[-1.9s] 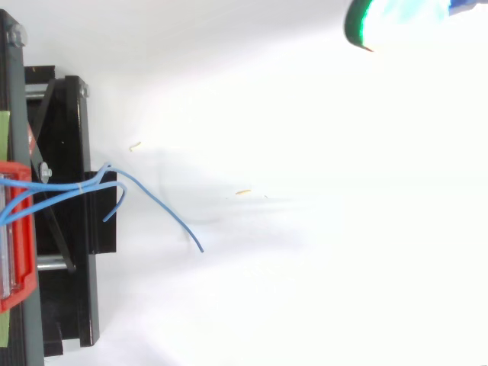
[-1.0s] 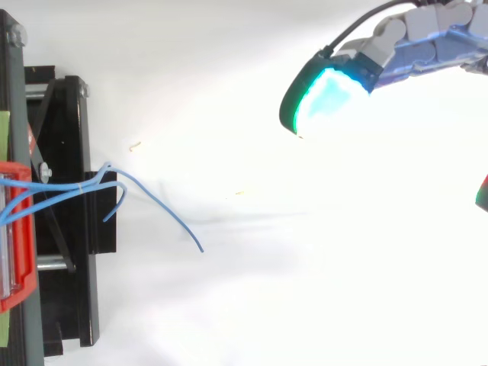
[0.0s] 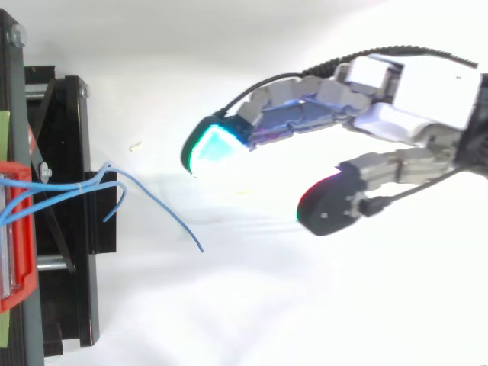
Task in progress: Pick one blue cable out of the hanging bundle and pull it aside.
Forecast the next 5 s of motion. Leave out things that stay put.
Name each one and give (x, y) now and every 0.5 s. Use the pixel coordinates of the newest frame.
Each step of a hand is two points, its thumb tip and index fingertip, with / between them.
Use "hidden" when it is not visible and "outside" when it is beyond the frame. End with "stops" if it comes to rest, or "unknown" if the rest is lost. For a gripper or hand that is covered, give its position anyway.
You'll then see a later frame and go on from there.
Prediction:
blue cable: (75, 194) (75, 194) (75, 194) (74, 202) (74, 211) (75, 214) (80, 206) (84, 197) (88, 188) (91, 178) (93, 169)
blue cable with yellow tie: (69, 185) (69, 185) (69, 185) (66, 191) (63, 198) (66, 201) (77, 197) (80, 190) (84, 183) (87, 173) (89, 163)
long kinked blue cable: (111, 183) (111, 183) (111, 183) (109, 194) (107, 207) (106, 219) (108, 225) (108, 215) (108, 204) (108, 195) (108, 187)
robot hand with glowing fingertips: (299, 216)/(198, 172) (265, 210)/(172, 146) (188, 205)/(125, 153) (154, 224)/(100, 176) (131, 249)/(80, 203) (114, 269)/(72, 232) (107, 277)/(78, 255) (106, 259)/(78, 240) (104, 241)/(78, 225) (103, 222)/(80, 211) (100, 204)/(82, 198)

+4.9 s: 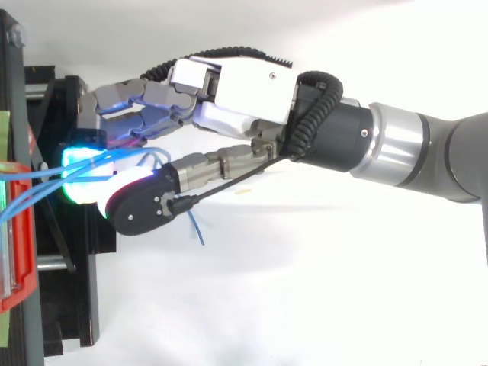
blue cable: (93, 169) (94, 166) (95, 162) (95, 159) (118, 187) (61, 187) (88, 190) (86, 190) (84, 191) (86, 192) (93, 193)
blue cable with yellow tie: (88, 164) (89, 160) (90, 156) (91, 153) (122, 182) (58, 180) (84, 184) (83, 184) (81, 186) (84, 187) (92, 189)
long kinked blue cable: (108, 188) (106, 184) (103, 179) (101, 175) (99, 165) (95, 175) (98, 172) (98, 175) (99, 188) (98, 191) (98, 183)
robot hand with glowing fingertips: (102, 207)/(82, 200) (92, 188)/(82, 193) (82, 169)/(81, 186) (72, 149)/(80, 178) (147, 187)/(134, 180) (164, 192)/(151, 185) (143, 174)/(120, 159) (124, 191)/(94, 165) (107, 222)/(77, 192) (100, 228)/(74, 205) (102, 220)/(82, 205)

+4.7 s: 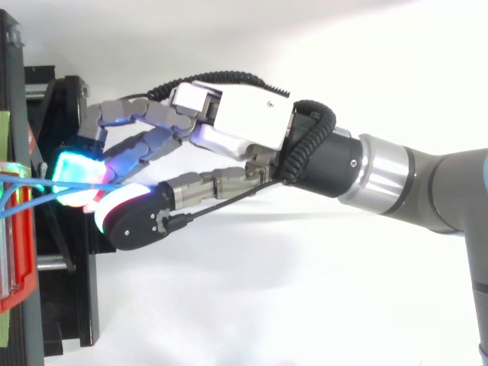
blue cable: (88, 191) (96, 194) (105, 196) (108, 196) (109, 197) (111, 200) (111, 209) (114, 220) (113, 223) (111, 217) (111, 213)
blue cable with yellow tie: (87, 187) (95, 191) (104, 194) (108, 197) (108, 197) (107, 201) (105, 212) (100, 219) stops
long kinked blue cable: (98, 188) (98, 181) (98, 174) stops
robot hand with glowing fingertips: (100, 221)/(75, 202) (103, 219)/(86, 206) (106, 217)/(98, 210) (120, 225)/(111, 210) (123, 219)/(113, 210) (120, 211)/(117, 213) (132, 227)/(124, 224) (148, 245)/(131, 230) (143, 244)/(128, 233) (133, 233)/(120, 230) (119, 215)/(117, 233)

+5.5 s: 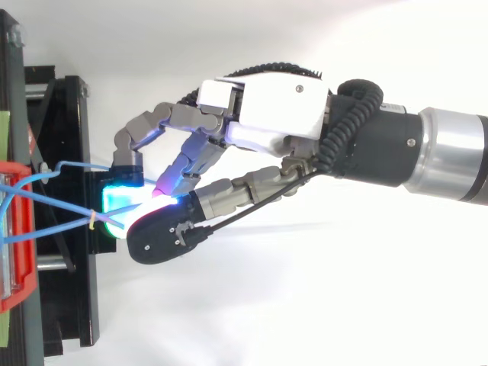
blue cable: (111, 213) (114, 212) (116, 209) (118, 209) (119, 208) (121, 207) (123, 203) (128, 194) (136, 181) (144, 191) (150, 202)
blue cable with yellow tie: (99, 217) (105, 218) (112, 219) (115, 219) (117, 219) (119, 217) (122, 213) (118, 207) (106, 201) (99, 209) (88, 214)
robot hand with glowing fingertips: (126, 235)/(122, 234) (139, 238)/(131, 231) (147, 237)/(139, 227) (143, 232)/(139, 226) (139, 227)/(139, 226) (145, 222)/(146, 224) (153, 215)/(155, 220) (166, 204)/(170, 207) (189, 187)/(196, 188) (206, 200)/(211, 206) (215, 214)/(219, 224)

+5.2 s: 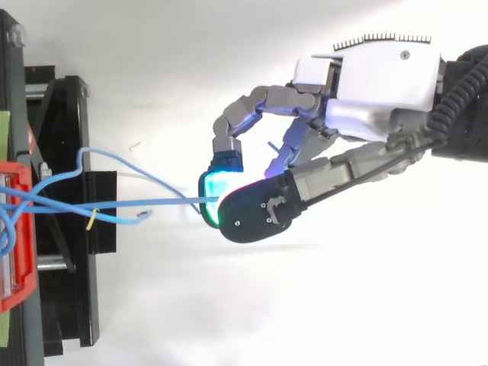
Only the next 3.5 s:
blue cable: (151, 202) (148, 208) (145, 215) (142, 221) stops
blue cable with yellow tie: (82, 212) (78, 220) (73, 227) (69, 235) stops
robot hand with glowing fingertips: (217, 214)/(221, 224) (209, 221)/(211, 231) (202, 229)/(202, 237) (194, 236)/(192, 243) stops

